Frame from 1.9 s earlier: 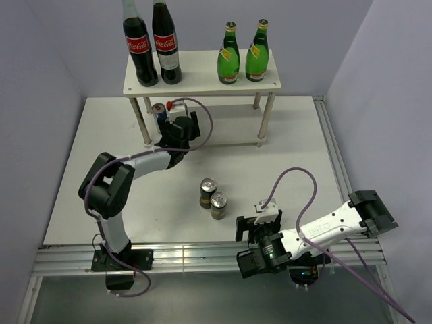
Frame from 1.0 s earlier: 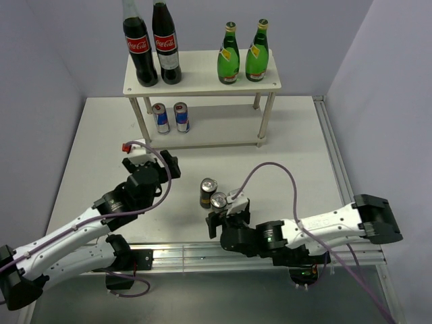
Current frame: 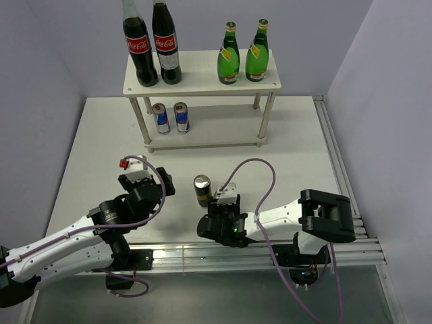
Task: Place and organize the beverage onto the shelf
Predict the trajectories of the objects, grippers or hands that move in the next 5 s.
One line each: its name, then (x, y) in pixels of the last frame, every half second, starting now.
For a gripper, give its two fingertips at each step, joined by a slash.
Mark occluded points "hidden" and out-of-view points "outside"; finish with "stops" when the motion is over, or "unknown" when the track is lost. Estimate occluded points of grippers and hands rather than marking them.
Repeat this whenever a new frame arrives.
robot's right gripper: (213, 200)/(229, 199) (223, 176)/(240, 177) (232, 136)/(247, 138) (237, 112)/(252, 115) (237, 112)/(251, 115) (236, 106)/(249, 109) (233, 105)/(253, 110) (235, 108)/(256, 113) (223, 134)/(246, 135) (209, 198)/(228, 187) (193, 208)/(212, 197)

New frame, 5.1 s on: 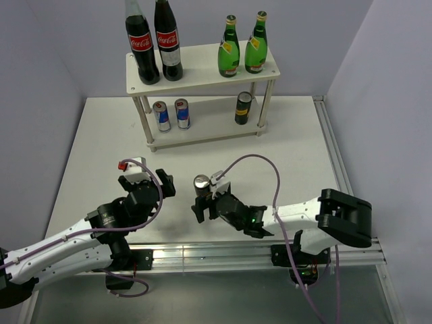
black and yellow can: (203, 190) (184, 184) (181, 182) (181, 179) (181, 176) (182, 173) (191, 154) (208, 163) (210, 178) (203, 189) (213, 169)
robot's left gripper: (147, 180)/(171, 176) (147, 180)/(171, 176) (144, 179)/(168, 175) (142, 180)/(165, 176) (142, 180)/(164, 175) (141, 180)/(163, 175) (143, 180)/(166, 176) (162, 165)/(187, 165) (170, 157)/(195, 157) (168, 155)/(194, 155) (147, 164)/(173, 161)
robot's right gripper: (192, 206)/(211, 196) (185, 194)/(204, 186) (169, 176)/(189, 168) (159, 181)/(177, 169) (172, 179)/(190, 168) (174, 180)/(186, 173) (178, 162)/(193, 153) (198, 171)/(212, 162) (200, 186)/(212, 176) (190, 194)/(203, 184) (200, 177)/(214, 169)

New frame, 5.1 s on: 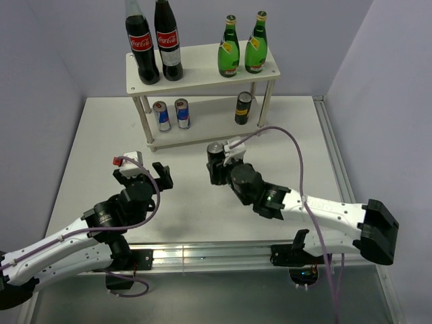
black and yellow can: (217, 162) (215, 124) (217, 111) (221, 109) hidden hidden hidden hidden (224, 113) stops
robot's left gripper: (142, 171)/(168, 166) (137, 176)/(162, 169) (135, 176)/(160, 169) stops
robot's right gripper: (208, 163)/(223, 157) (209, 122)/(224, 120) (209, 108)/(224, 107) (217, 105)/(232, 105) (217, 104)/(231, 104) (216, 104)/(230, 104) (217, 105)/(234, 105) (217, 107)/(238, 106) (216, 109)/(237, 108) (216, 110)/(238, 109) (217, 117)/(240, 116)

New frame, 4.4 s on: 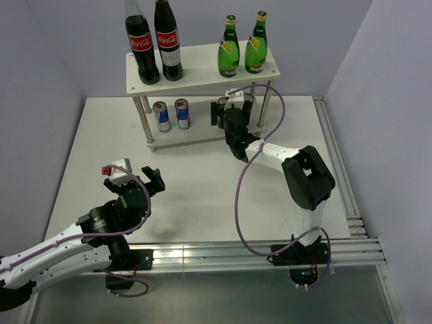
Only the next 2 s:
robot's left gripper: (133, 177)/(158, 169) (133, 177)/(157, 169) (134, 177)/(158, 170) (136, 150)/(162, 147) (136, 132)/(165, 133)
robot's right gripper: (216, 110)/(238, 109) (216, 115)/(238, 114) (221, 150)/(246, 151) (245, 174)/(271, 173) (263, 156)/(290, 157)

